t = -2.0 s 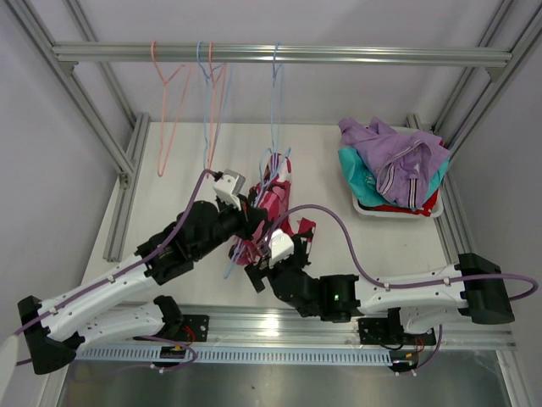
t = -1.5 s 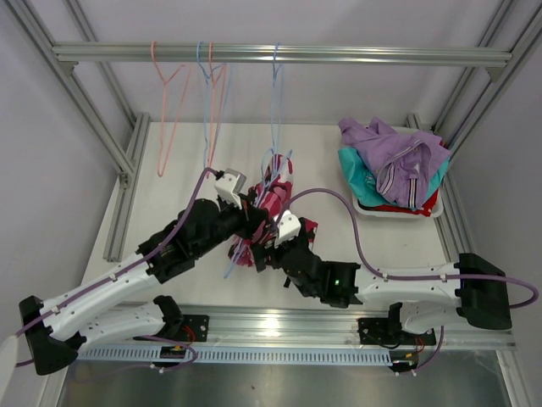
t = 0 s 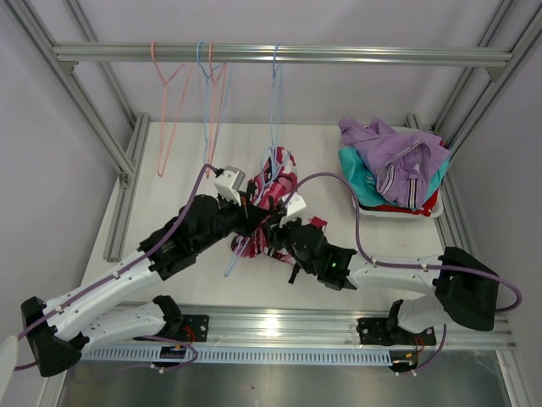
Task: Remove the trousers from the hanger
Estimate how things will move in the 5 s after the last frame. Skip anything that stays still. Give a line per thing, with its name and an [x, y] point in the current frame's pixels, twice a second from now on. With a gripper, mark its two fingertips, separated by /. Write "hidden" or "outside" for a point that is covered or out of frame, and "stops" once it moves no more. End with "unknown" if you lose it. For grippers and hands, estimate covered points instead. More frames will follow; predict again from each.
left gripper: [268, 211]/[268, 215] [268, 211]/[268, 215] [268, 211]/[268, 215] [266, 214]/[266, 217] [263, 217]/[263, 221] [260, 221]/[260, 224] [262, 216]/[262, 219] [262, 211]/[262, 214] stops
right gripper: [264, 222]/[278, 203] [266, 219]/[278, 205] [269, 219]/[279, 208] [266, 220]/[276, 210] [262, 222]/[271, 211] [258, 224]/[266, 212] [253, 238]/[262, 224] [248, 244]/[265, 228] [255, 247]/[293, 228] [257, 242]/[300, 223] [255, 231]/[286, 213]

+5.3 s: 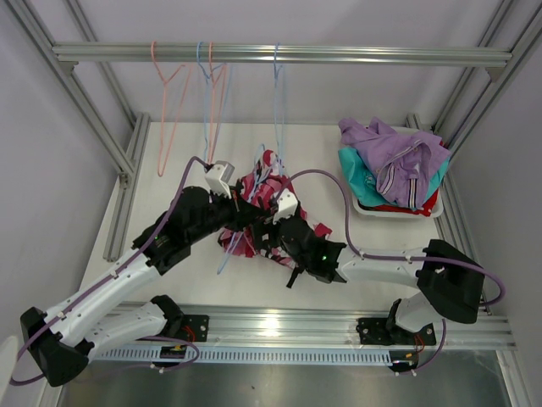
pink camouflage trousers: [270, 214] [268, 210] [267, 207] [267, 206] [267, 208] [268, 209] [268, 209] [269, 207] [272, 202] [275, 200] [278, 211]
light blue wire hanger: [249, 200] [249, 199] [249, 197] [250, 197] [249, 198] [248, 199] [248, 199] [249, 198] [252, 194] [255, 195] [260, 197]
right gripper: [254, 226]/[276, 206] [256, 220]/[271, 205] [259, 214]/[270, 202] [262, 212]/[273, 201] [255, 225]/[275, 209] [250, 231]/[275, 213] [250, 228]/[270, 210] [252, 223]/[268, 207] [258, 216]/[268, 202] [265, 209]/[271, 202] [279, 207]/[283, 201]

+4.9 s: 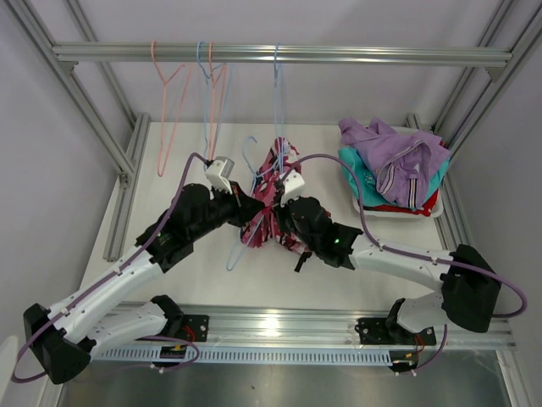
pink camouflage trousers: [278, 203] [278, 229] [305, 207] [349, 198] [441, 189] [444, 209] [406, 181] [395, 173] [392, 169] stops
light blue wire hanger: [258, 197] [264, 199] [273, 201] [275, 201] [271, 201] stops
right gripper: [275, 208]/[279, 203] [292, 203]/[296, 198] [325, 194]/[329, 189] [395, 174]/[398, 169] [473, 188]/[477, 183] [452, 192]/[456, 187] [406, 153]/[410, 151] [382, 146]/[387, 145] [373, 139]/[384, 139] [391, 117]/[406, 123] [394, 166]/[401, 161]

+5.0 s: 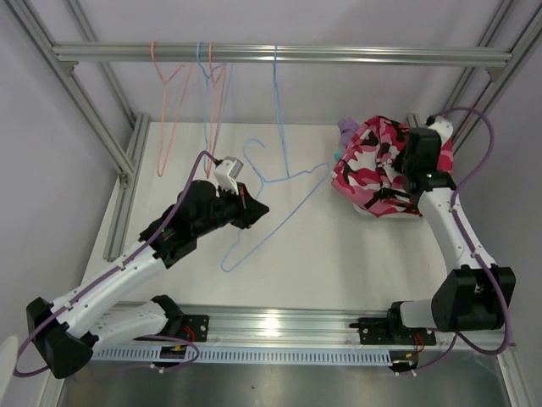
light blue wire hanger: [268, 200] [268, 199] [269, 197] [274, 189] [279, 181] [283, 174] [287, 168] [295, 166] [308, 163] [306, 174] [305, 184]
left gripper: [269, 207]/[269, 210] [269, 207]/[269, 210] [270, 204]/[270, 207] [275, 196]/[274, 200] [279, 189]/[279, 192] [282, 184]/[281, 187] [281, 182]/[284, 187] [261, 186]/[283, 201] [241, 201]/[258, 233] [279, 206]/[285, 228] [308, 210]/[306, 223]
right gripper: [394, 166]/[401, 161] [390, 176]/[396, 173] [376, 171]/[380, 169] [338, 171]/[341, 171] [300, 172]/[301, 174] [272, 171]/[273, 174] [270, 168]/[270, 172] [278, 166]/[278, 170] [292, 163]/[292, 167] [293, 178]/[293, 182] [293, 190]/[293, 193]

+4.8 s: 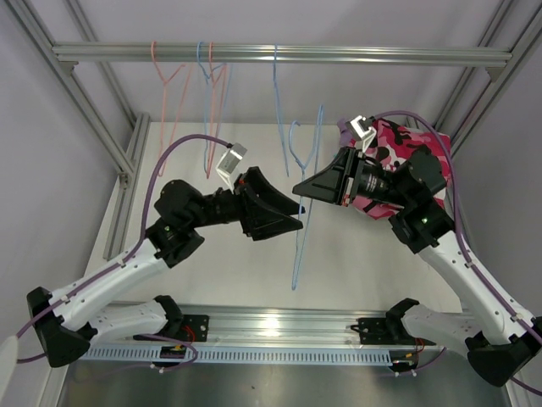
light blue wire hanger: [305, 182] [304, 185] [301, 183] [300, 182] [302, 165] [311, 146] [311, 132] [313, 117] [313, 109] [313, 106] [314, 103]
left gripper: [305, 209]/[303, 226] [309, 213]/[308, 220] [307, 217]/[307, 221] [307, 218]/[307, 222] [311, 199]/[311, 203] [322, 165]/[322, 169] [322, 146]/[322, 150] [325, 128]/[325, 131] [325, 118]/[325, 122] [325, 114]/[325, 118] [327, 111]/[327, 114]
right gripper: [293, 188]/[293, 192] [292, 191]/[292, 196] [291, 192]/[291, 196] [296, 196]/[296, 203] [332, 215]/[334, 230] [340, 218]/[339, 231] [339, 216]/[337, 229] [339, 209]/[334, 221] [336, 202]/[333, 208] [335, 198]/[334, 200] [336, 197]/[336, 199]

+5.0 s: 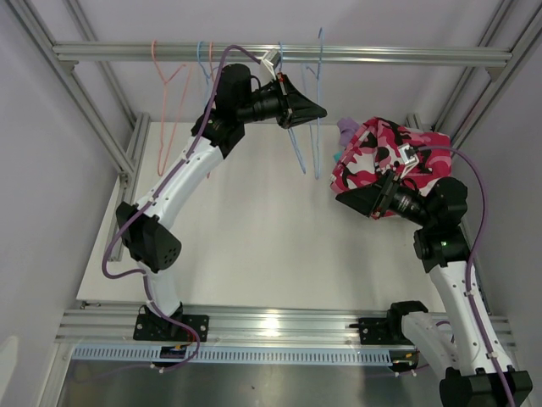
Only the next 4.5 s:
light blue wire hanger: [314, 103] [314, 102] [313, 98] [308, 108] [306, 110] [305, 110] stops
left gripper: [327, 111]/[327, 114] [326, 109]/[326, 113] [325, 104]/[325, 109] [322, 114]/[322, 118] [320, 130]/[316, 137] [317, 149]/[308, 159] [308, 165]/[295, 180] [263, 169]/[256, 189] [217, 173]/[217, 199] [174, 177]/[180, 209]
right gripper: [336, 197]/[336, 199] [340, 194]/[339, 197] [341, 194]/[340, 197] [341, 196]/[340, 199] [342, 197]/[341, 199] [343, 197]/[342, 199] [343, 197]/[343, 200] [340, 201]/[339, 203] [337, 204]/[336, 207] [335, 208]/[334, 210]

